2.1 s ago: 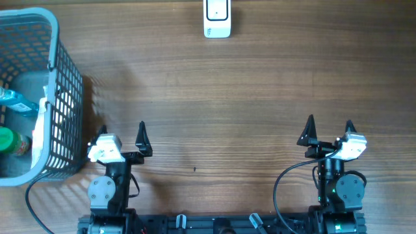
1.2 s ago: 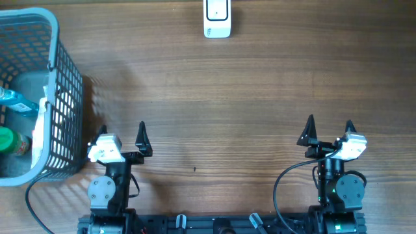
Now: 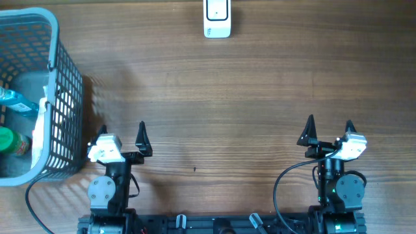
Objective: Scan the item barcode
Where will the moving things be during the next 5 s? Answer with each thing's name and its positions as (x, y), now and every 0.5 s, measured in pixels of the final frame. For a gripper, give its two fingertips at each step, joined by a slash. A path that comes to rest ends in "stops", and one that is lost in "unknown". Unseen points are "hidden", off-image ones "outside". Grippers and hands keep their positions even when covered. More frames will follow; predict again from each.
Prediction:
robot's left gripper: (106, 125)/(140, 123) (106, 125)/(140, 123) (108, 124)/(142, 122) (103, 120)/(140, 120) (95, 99)/(134, 96) (73, 68)/(117, 61) (42, 72)/(80, 48) outside outside outside outside/(2, 71)

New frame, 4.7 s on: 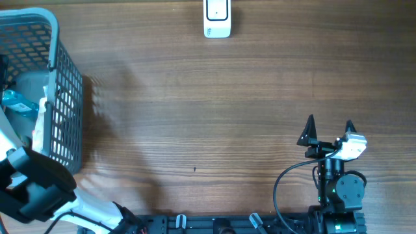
blue mouthwash bottle: (18, 103) (18, 103) (19, 103) (19, 99) (19, 95) (19, 94) (20, 94) (20, 94) (22, 95) (24, 95) (25, 92)
robot's left gripper: outside (2, 105)/(6, 74) (4, 99)/(6, 81) (6, 99)/(8, 87) outside outside (1, 109)/(3, 76) (0, 97)/(0, 77) (5, 101)/(6, 79) (10, 96)/(11, 85) (11, 94)/(11, 86)

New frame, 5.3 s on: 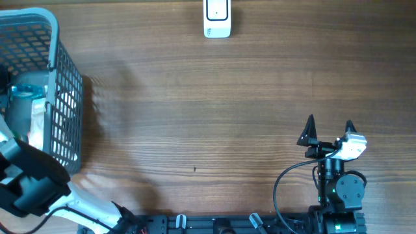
blue mouthwash bottle: (24, 92) (12, 90) (17, 93) (45, 98) (86, 96) (130, 92) (159, 89) (164, 86) (166, 88) stops
robot's left gripper: (7, 94)/(7, 85) outside outside (22, 112)/(23, 100) (87, 85)/(93, 76) (137, 81)/(144, 74) (146, 84)/(151, 76) (151, 86)/(154, 77) (160, 89)/(162, 81) (162, 92)/(165, 81) (162, 99)/(167, 77)

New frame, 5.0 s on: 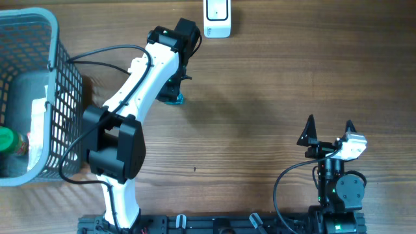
robot's left gripper: (162, 99)/(167, 77) (139, 85)/(145, 48) outside outside outside outside outside outside/(4, 132) outside/(2, 125) (7, 151)/(14, 118) (5, 156)/(14, 124)

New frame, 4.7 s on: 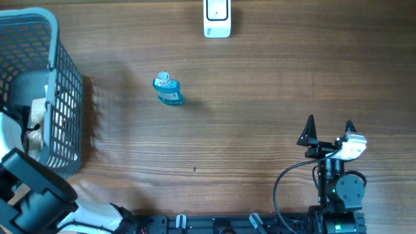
jar with green lid: (12, 142) (12, 142) hidden hidden hidden (12, 142) (11, 140) (7, 126) (14, 102) (64, 78) (155, 82)
robot's left gripper: (10, 152)/(18, 120) (4, 156)/(12, 125) (7, 156)/(15, 129) (9, 154)/(15, 134) (3, 163)/(11, 132) (2, 156)/(7, 136) (3, 157)/(8, 138) outside outside (47, 84)/(52, 66) (149, 70)/(165, 58)

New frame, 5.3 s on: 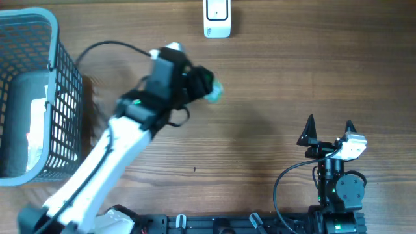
jar with green lid: (209, 88) (211, 106) (206, 117) (206, 120) (208, 122) (208, 122) (208, 122) (208, 122) (208, 122) (209, 124) (209, 126)
robot's left gripper: (192, 84)/(211, 77) (202, 94)/(222, 98) (205, 92)/(224, 104) (202, 92)/(229, 105) (195, 111)/(226, 105) (189, 120)/(213, 100) (193, 127)/(214, 103) (197, 131)/(215, 111) (202, 128)/(215, 115) (201, 123)/(221, 124) (202, 114)/(222, 130)

